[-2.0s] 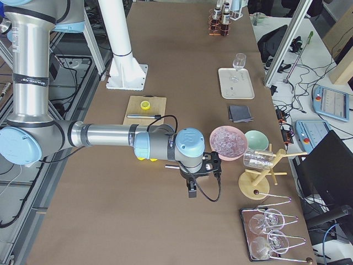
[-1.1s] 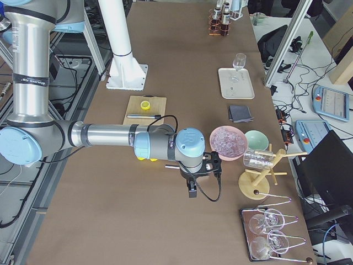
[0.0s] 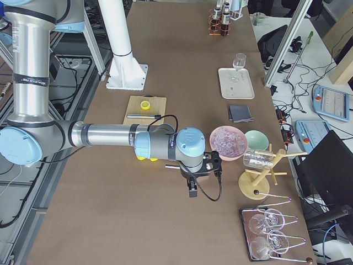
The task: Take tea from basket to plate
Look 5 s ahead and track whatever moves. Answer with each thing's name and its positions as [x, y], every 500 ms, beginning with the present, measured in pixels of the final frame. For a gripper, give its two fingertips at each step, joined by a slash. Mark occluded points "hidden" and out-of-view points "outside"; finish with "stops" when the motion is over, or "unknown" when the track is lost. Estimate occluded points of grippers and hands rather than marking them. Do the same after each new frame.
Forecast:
robot's left gripper: outside/[198, 0] outside/[198, 0] outside outside outside outside outside outside outside stops

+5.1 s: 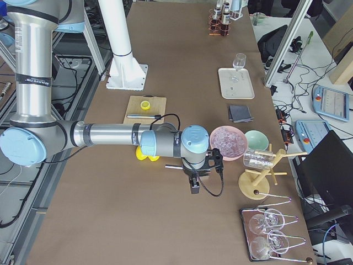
copper wire basket: [219, 22] [218, 21] [218, 20] [216, 22] [213, 23] [207, 33] [200, 46] [195, 55] [191, 61] [188, 66] [188, 68]
tea bottle with white cap: [225, 23] [225, 22] [224, 22] [222, 24] [219, 26] [214, 38] [208, 52] [202, 62] [198, 68] [194, 73] [194, 75]
tea bottle with white cap: [215, 19] [215, 18] [214, 17] [211, 18] [209, 19] [202, 30] [195, 43] [190, 53] [186, 59] [183, 64] [182, 65]
tea bottle with white cap: [224, 16] [224, 15] [223, 14] [222, 15] [220, 16] [215, 27] [209, 39] [204, 49] [200, 53] [196, 58] [195, 60]
robot's left gripper: outside outside outside outside outside [220, 4]/[216, 4] [212, 17]/[209, 17] [202, 28]/[199, 28] [194, 37]/[191, 38] [194, 39]/[190, 40] [194, 40]/[191, 41]
robot's right gripper: [190, 169]/[193, 189] [190, 169]/[193, 189] [190, 169]/[193, 189] [190, 169]/[193, 189] [190, 168]/[194, 188] [193, 167]/[198, 185] [203, 154]/[210, 170] [210, 118]/[220, 131] [206, 100]/[218, 111] [198, 83]/[210, 91] [199, 62]/[211, 70]

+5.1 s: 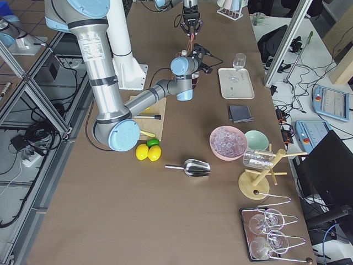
copper wire basket: [188, 68] [188, 69] [188, 69] [189, 69] [189, 70] [191, 70] [191, 70] [190, 69] [189, 69] [196, 59] [204, 46]
tea bottle with white cap: [194, 76] [194, 76] [194, 75] [194, 75] [195, 75] [197, 73] [201, 65] [208, 62] [215, 58] [223, 61] [232, 66]
tea bottle with white cap: [181, 66] hidden hidden [183, 67] [183, 67] [184, 67] [184, 67] [183, 67] [183, 67] [190, 56] [198, 43]
tea bottle with white cap: [195, 60] hidden hidden [195, 60] [195, 60] [195, 60] hidden hidden [195, 62] [202, 51] [210, 38]
robot's left gripper: [195, 41]/[191, 41] [195, 41]/[192, 41] [195, 40]/[192, 41] [195, 40]/[192, 41] [195, 40]/[192, 40] [195, 40]/[192, 40] [195, 40]/[192, 41] [195, 40]/[192, 40] [195, 39]/[191, 40] [196, 36]/[192, 36] [206, 19]/[203, 20]
robot's right gripper: [199, 60]/[211, 68] [196, 56]/[207, 64] [193, 56]/[204, 63] [192, 58]/[202, 64] [194, 59]/[202, 63] [199, 60]/[203, 62] [203, 52]/[207, 54] [209, 39]/[214, 41] [219, 38]/[223, 41] [231, 51]/[236, 53] [246, 53]/[250, 56]

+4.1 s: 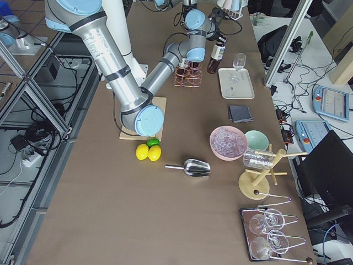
copper wire basket: [189, 69] [197, 57] [205, 45] [213, 33] [214, 24] [215, 15] [219, 17] [222, 18] stops
tea bottle with white cap: [216, 57] [225, 62] [233, 67] [240, 71] [238, 76] [236, 80] stops
tea bottle with white cap: [183, 67] [191, 54] [199, 41] [206, 29] [208, 20] [210, 12] [214, 14] [217, 15] stops
tea bottle with white cap: [195, 62] [203, 49] [211, 36] [218, 24] [220, 17] [221, 9] [224, 12] [227, 14] stops
robot's left gripper: [195, 39]/[191, 40] [196, 34]/[193, 35] [208, 16]/[205, 16] outside outside outside outside outside stops
robot's right gripper: [220, 40]/[225, 42] [234, 52]/[238, 55] [246, 53]/[251, 55] [244, 56]/[248, 59] [242, 61]/[246, 64] [239, 65]/[243, 68] [237, 65]/[242, 68] [234, 62]/[244, 69] [235, 57]/[246, 64] [229, 62]/[238, 70] [218, 86]/[223, 96]

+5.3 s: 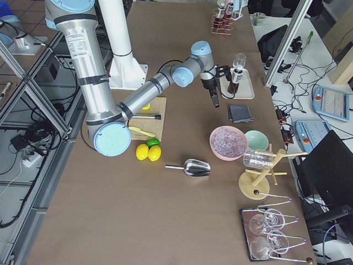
robot's right gripper: [215, 95]/[218, 106] [209, 123]/[211, 137] [203, 149]/[203, 167] [198, 157]/[198, 175] [191, 162]/[191, 181] [187, 165]/[187, 184] stops

